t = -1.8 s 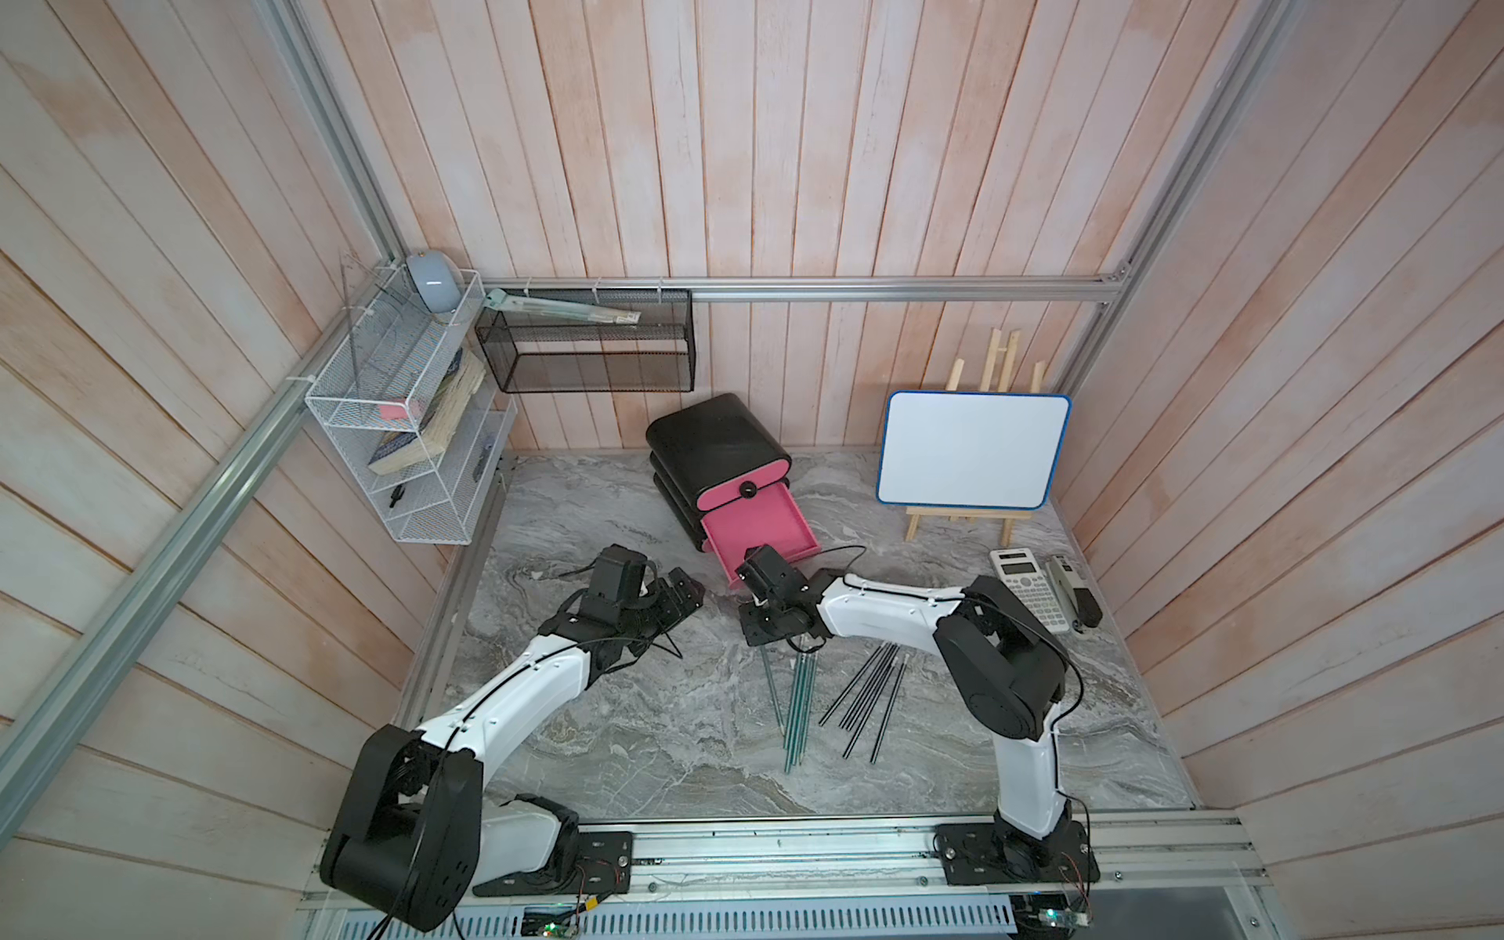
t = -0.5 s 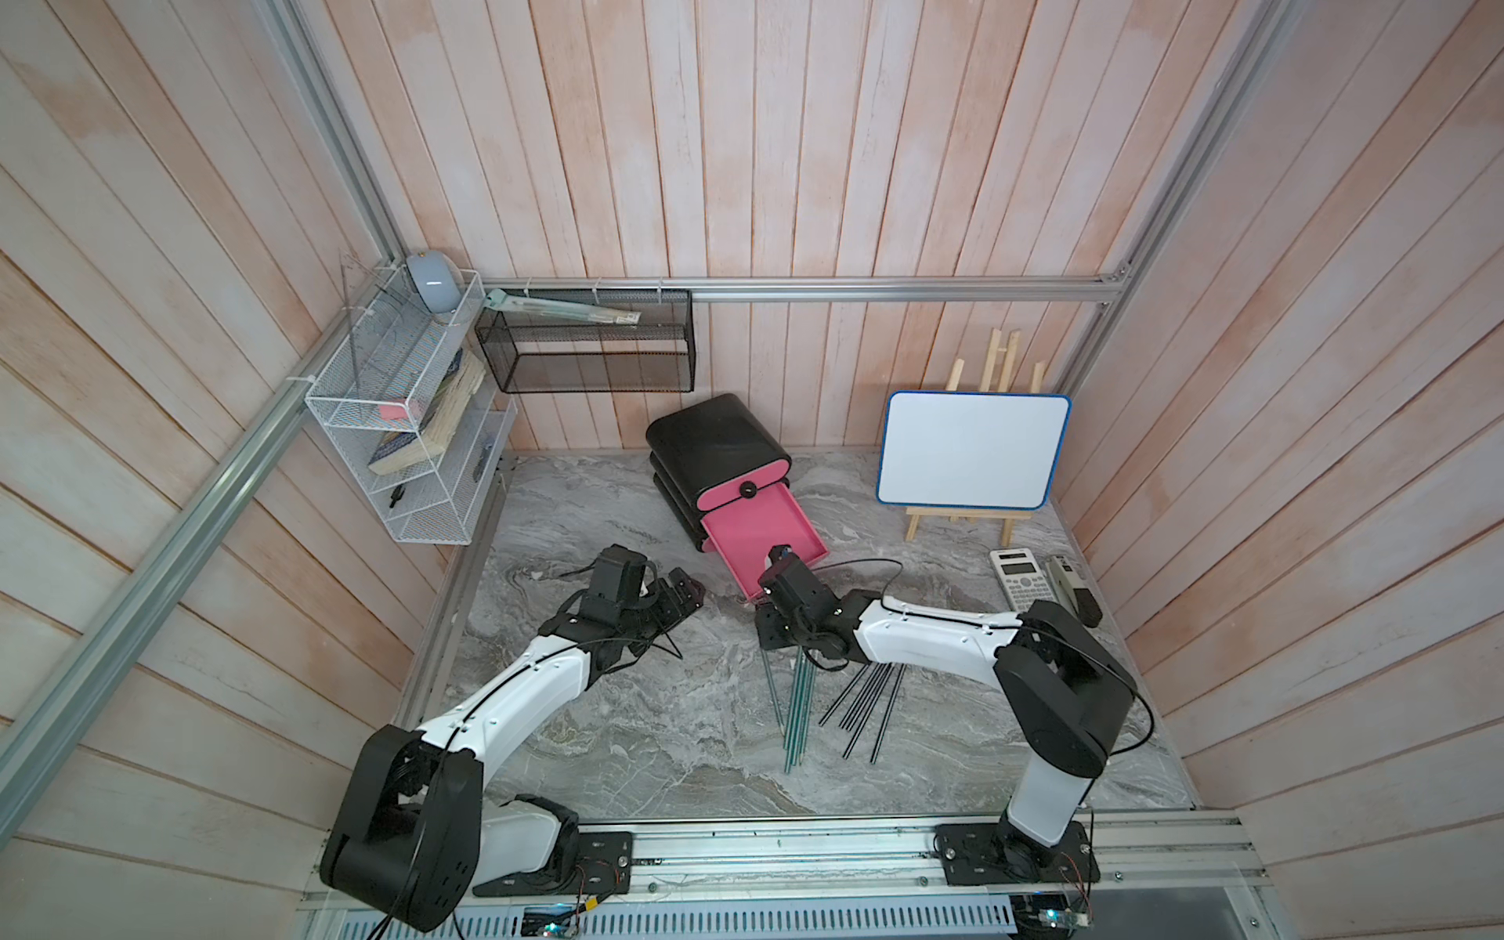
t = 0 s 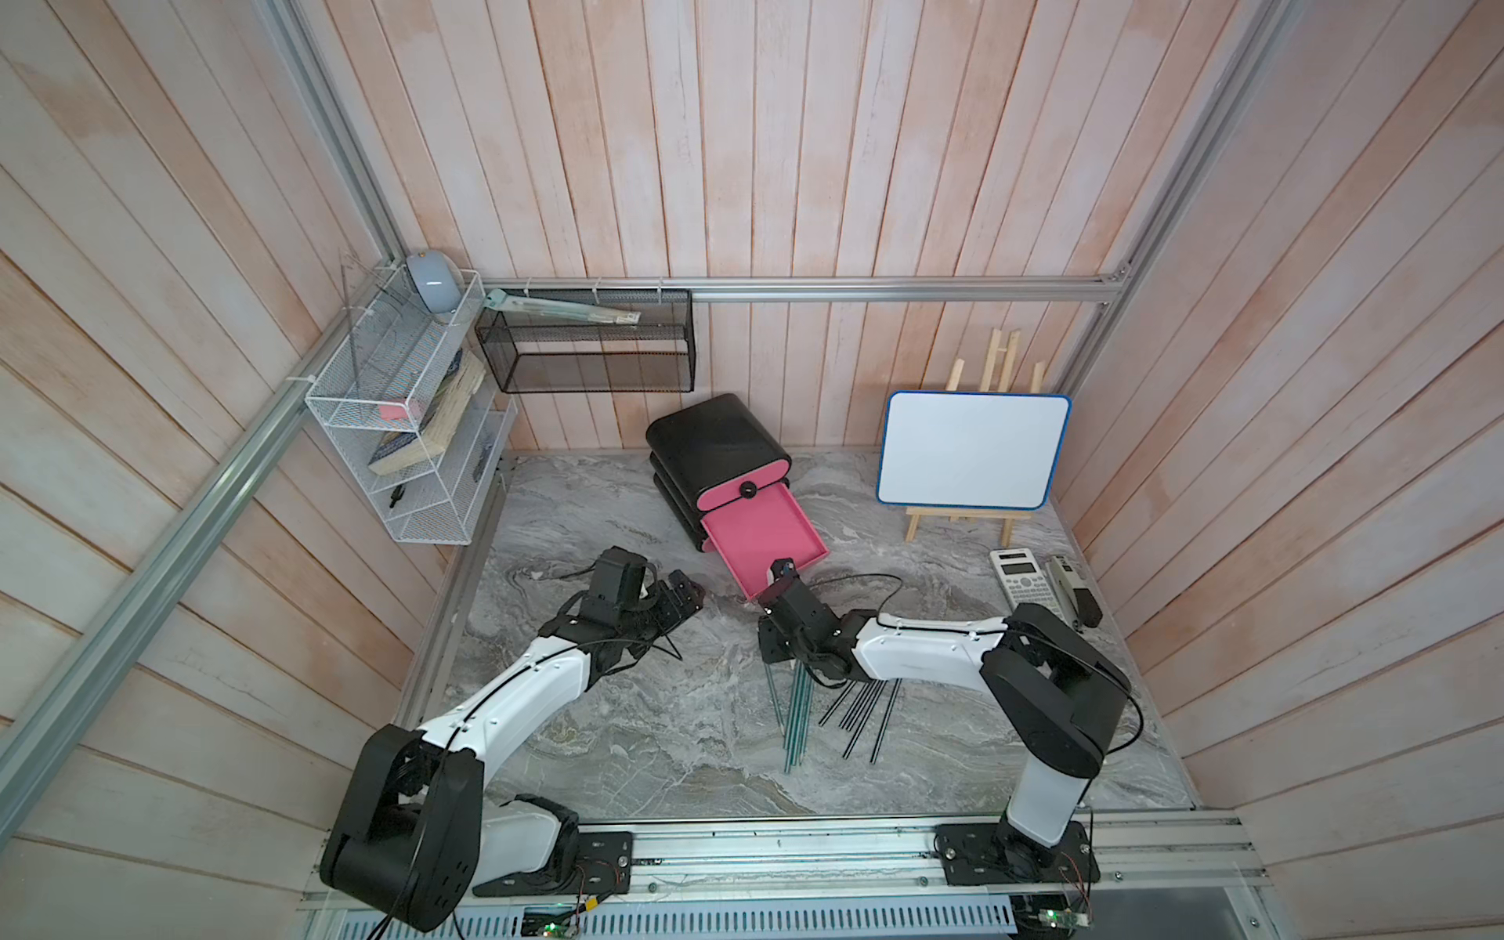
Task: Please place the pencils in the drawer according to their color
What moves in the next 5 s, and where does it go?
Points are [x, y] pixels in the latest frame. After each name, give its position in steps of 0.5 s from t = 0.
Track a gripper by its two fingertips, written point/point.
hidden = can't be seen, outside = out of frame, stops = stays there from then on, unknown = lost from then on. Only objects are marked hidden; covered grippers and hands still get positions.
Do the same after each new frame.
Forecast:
green pencil: [771, 679] [773, 683] [773, 684] [773, 674] [773, 659] [773, 644] [773, 596] [771, 564] stops
robot's left gripper: [661, 624]/[703, 591] [661, 624]/[703, 591] [661, 625]/[703, 592] [661, 626]/[703, 592] [661, 624]/[702, 591] [672, 613]/[715, 582] [691, 595]/[734, 565] stops
robot's right gripper: [760, 630]/[781, 626] [751, 632]/[770, 628] [749, 631]/[762, 628] [755, 632]/[759, 630] [750, 629]/[755, 628] [752, 585]/[756, 585] [776, 522]/[779, 523] [782, 502]/[785, 505] stops

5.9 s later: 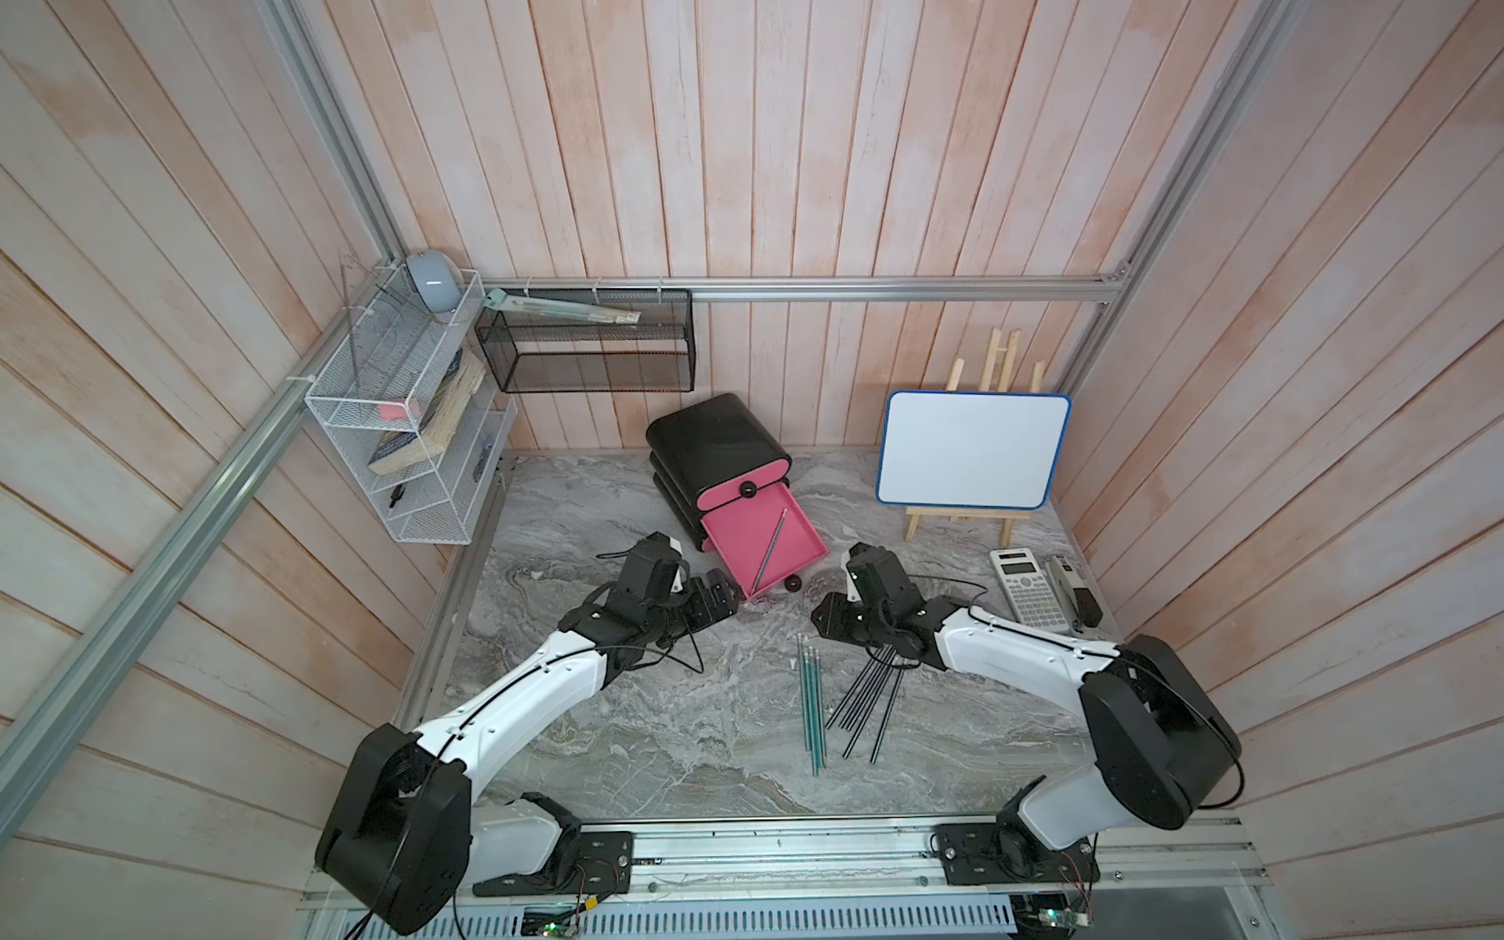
green pencil: [818, 707] [818, 707] [818, 707] [818, 707] [818, 707] [823, 709] [827, 707] [818, 693] [809, 640] [793, 580] [781, 553]
robot's left gripper: [694, 615]/[741, 591] [704, 624]/[752, 603] [705, 625]/[753, 603] [705, 627]/[752, 605] [704, 629]/[752, 608] [704, 631]/[751, 609] [704, 631]/[751, 609] [704, 632]/[751, 610] [711, 610]/[757, 587] [707, 589]/[752, 563] [705, 585]/[750, 559]
robot's right gripper: [811, 617]/[828, 621] [807, 647]/[822, 648] [814, 652]/[827, 652] [813, 652]/[825, 652] [813, 650]/[822, 650] [812, 652]/[820, 651] [811, 651]/[815, 651] [813, 632]/[816, 633] [829, 585]/[833, 586] [817, 516]/[820, 518] [812, 475]/[814, 477]

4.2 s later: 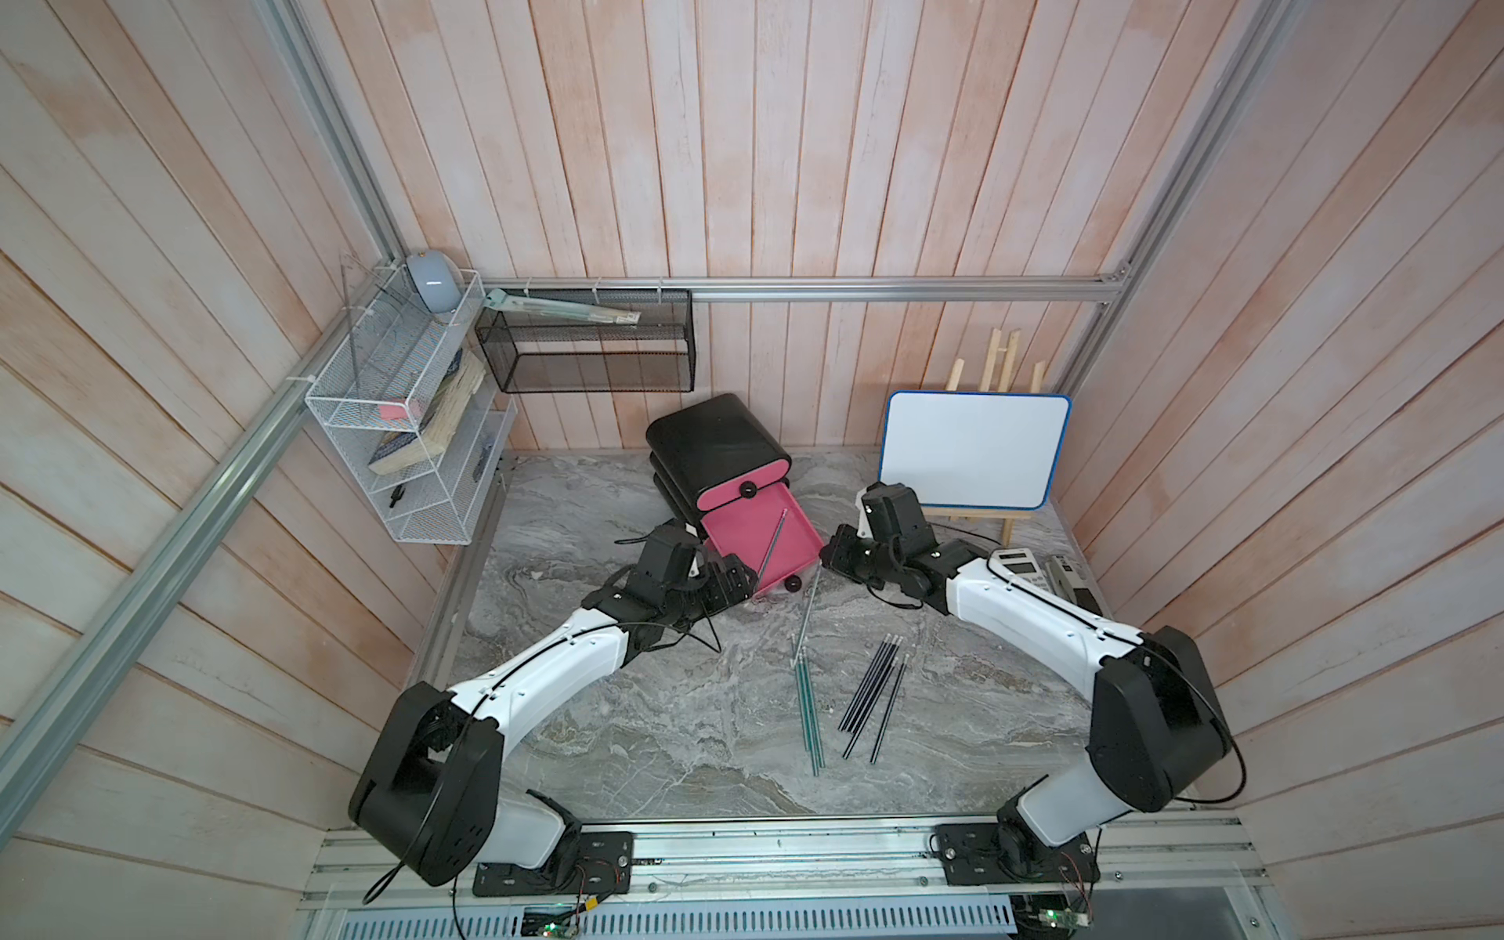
green pencil: [806, 618] [785, 555] [779, 552] stops
robot's left gripper: [710, 600]/[756, 576] [704, 588]/[750, 562] [705, 583]/[750, 557] [705, 584]/[750, 557] [704, 582]/[749, 556] [688, 611]/[735, 588] [696, 634]/[744, 614] stops
robot's right gripper: [821, 552]/[824, 554] [815, 495]/[817, 497] [809, 476]/[811, 478] [780, 489]/[788, 495] [780, 488]/[795, 496] [784, 581]/[803, 583] [797, 641]/[815, 642] stops

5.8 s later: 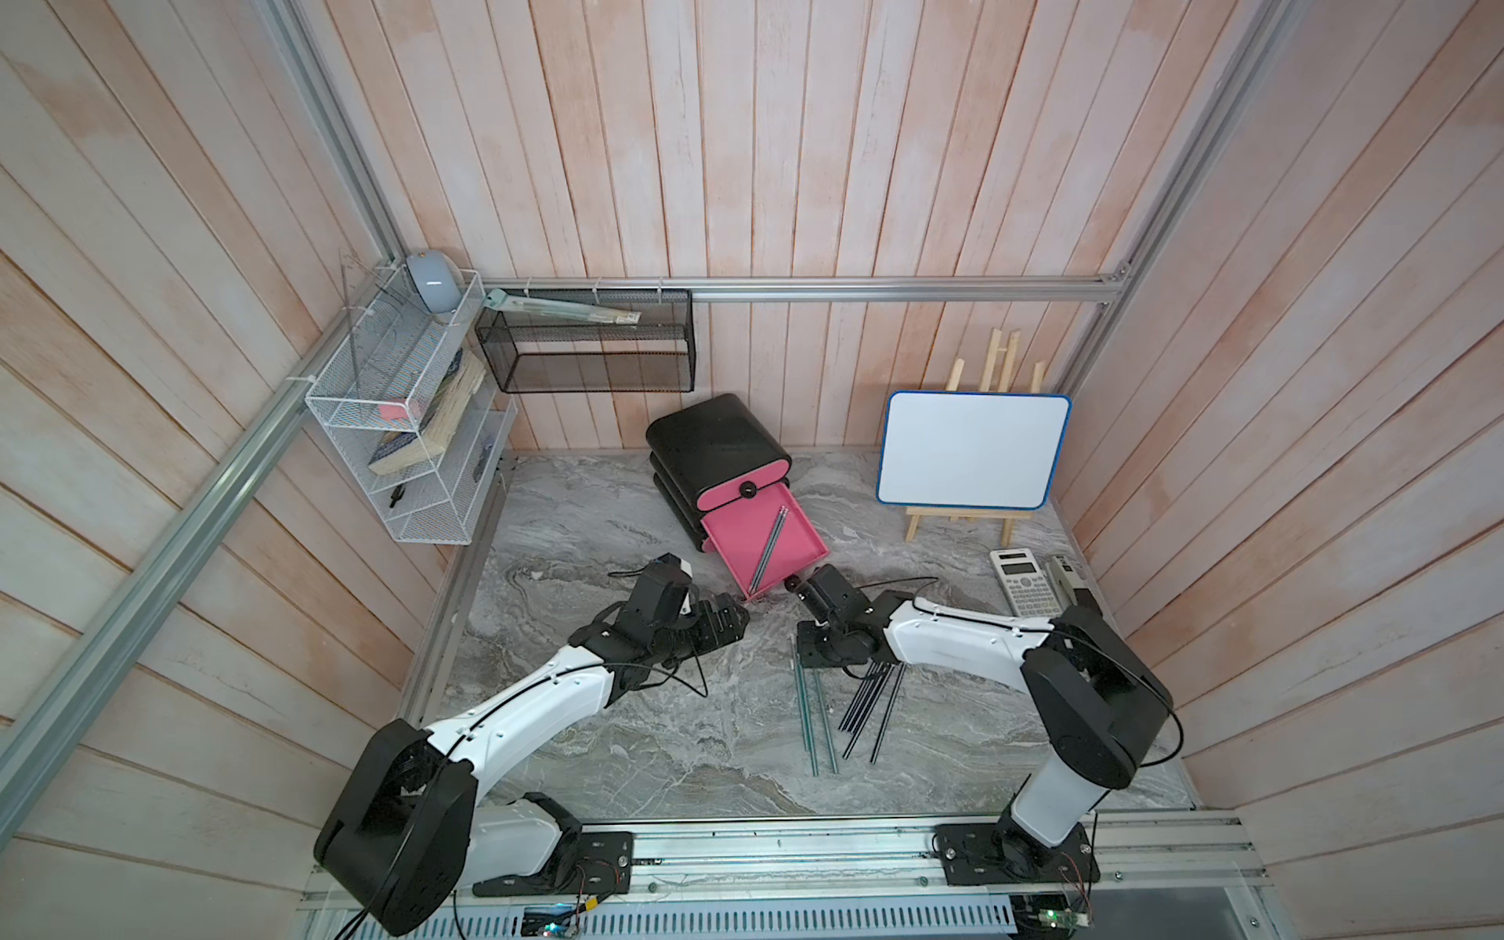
green pencil: [825, 714] [806, 659] [786, 603] [778, 579] [773, 563] [768, 551] stops
robot's left gripper: [700, 637]/[748, 616] [706, 628]/[753, 606] [701, 604]/[746, 579] [703, 598]/[747, 573] [705, 594]/[749, 568] [705, 592]/[749, 565] [685, 573]/[722, 532] [685, 537]/[711, 477] [696, 490]/[704, 422] [708, 478]/[709, 410] [678, 521]/[690, 461]
robot's right gripper: [809, 650]/[813, 650] [821, 612]/[825, 613] [799, 535]/[802, 537] [807, 489]/[810, 492] [809, 481]/[812, 483] [781, 491]/[789, 497] [794, 504]/[811, 512] [815, 578]/[834, 583] [811, 578]/[830, 584] [811, 581]/[830, 587] [804, 592]/[824, 596]

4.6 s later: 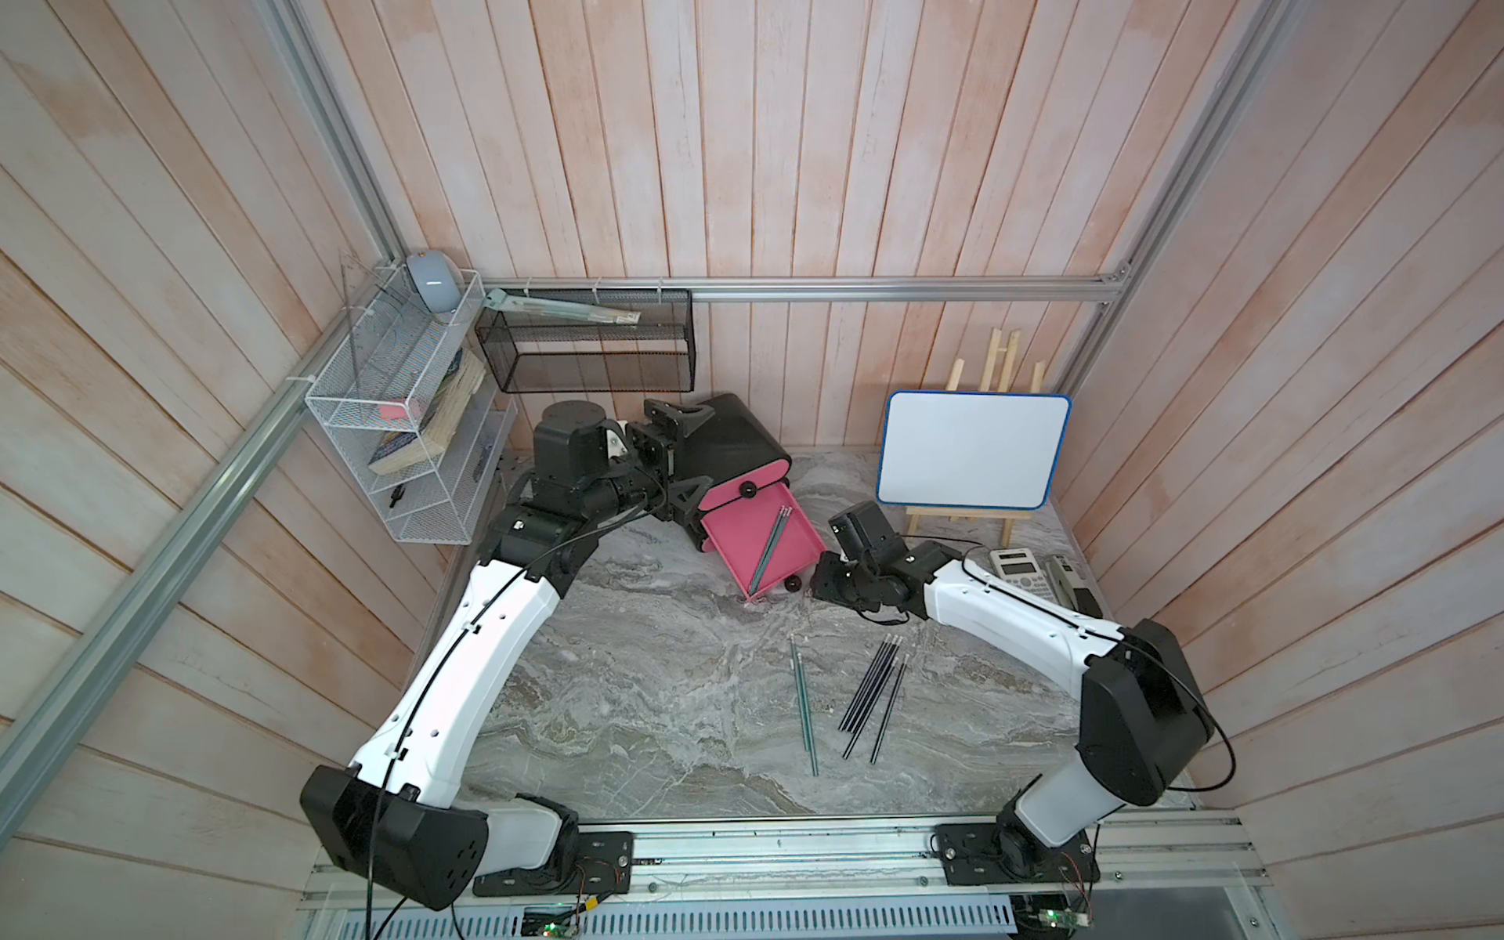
green pencil: [799, 698] [799, 698] [799, 698] [799, 698] [799, 698] [799, 698] [800, 698] [800, 698] [791, 694] [785, 653] [780, 590]
robot's left gripper: [708, 478]/[710, 410] [673, 554]/[689, 496] [659, 609]/[685, 558] [669, 618]/[701, 574] [670, 616]/[703, 573] [671, 615]/[704, 572] [671, 616]/[704, 573] [672, 616]/[704, 573] [669, 625]/[705, 585] [678, 629]/[719, 593] [692, 610]/[732, 577]
robot's right gripper: [811, 582]/[831, 588] [799, 596]/[819, 600] [796, 642]/[816, 642] [791, 646]/[810, 646] [782, 637]/[798, 636] [783, 636]/[796, 635] [781, 640]/[792, 639] [784, 641]/[788, 640] [775, 642]/[780, 642] [779, 587]/[782, 588] [794, 526]/[796, 528]

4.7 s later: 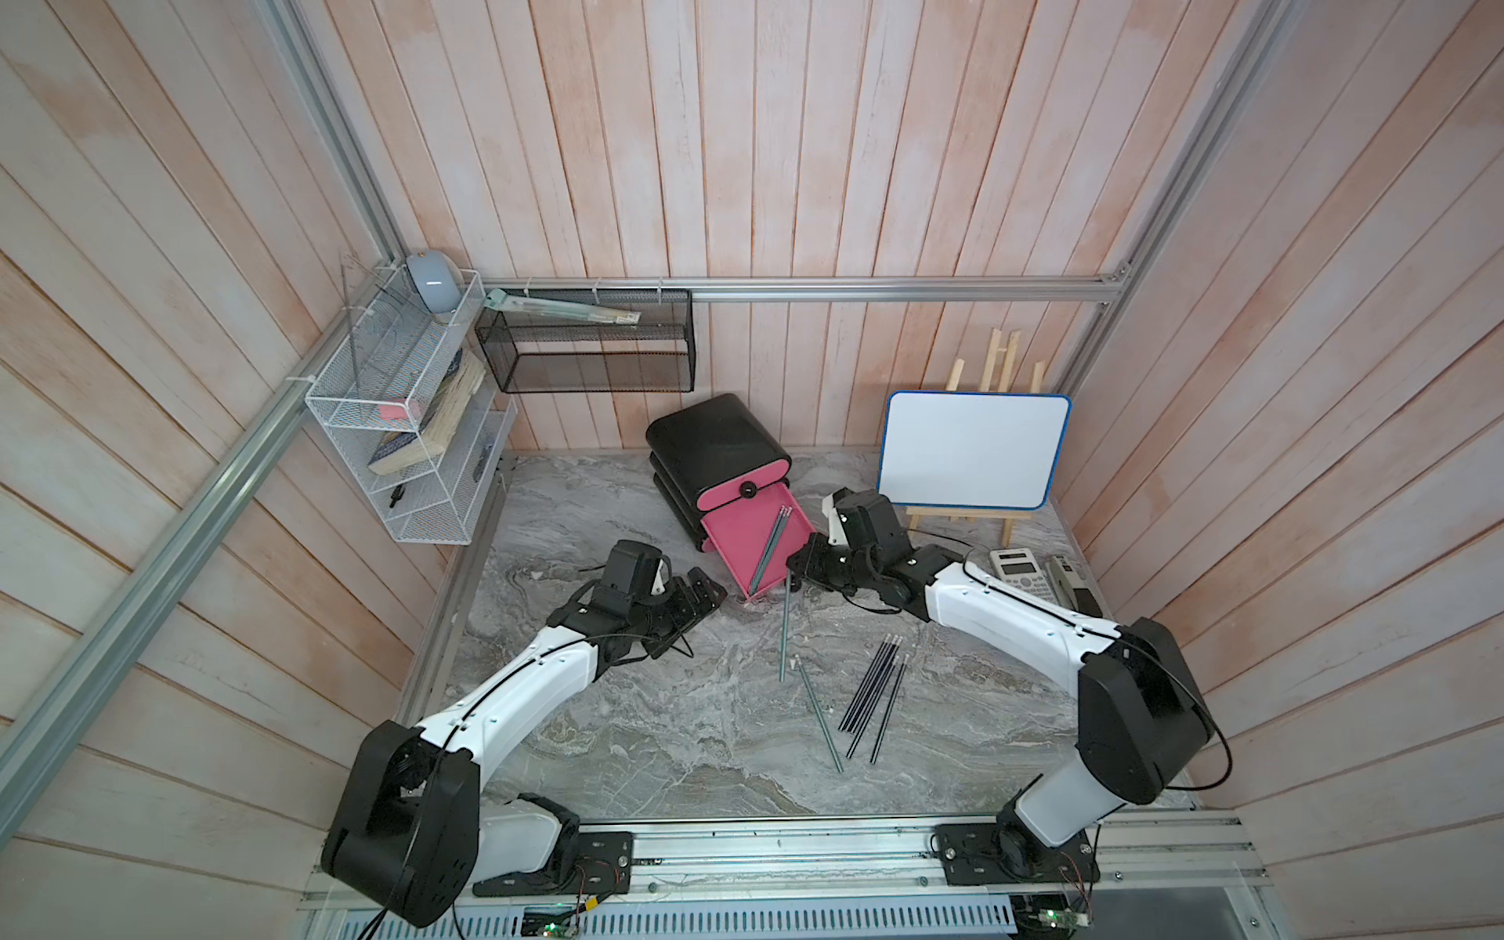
green pencil: [785, 627] [777, 568] [772, 551] stops
robot's left gripper: [684, 627]/[725, 592] [694, 606]/[734, 573] [699, 595]/[738, 562] [700, 594]/[740, 562] [703, 591]/[742, 560] [699, 601]/[739, 570] [682, 647]/[724, 617] stops
robot's right gripper: [787, 561]/[791, 563] [797, 508]/[800, 510] [802, 477]/[805, 479] [785, 496]/[788, 498] [774, 498]/[786, 504] [793, 546]/[812, 548] [783, 643]/[803, 640] [787, 662]/[805, 658] [791, 660]/[804, 655] [792, 663]/[797, 661] [771, 657]/[776, 655]

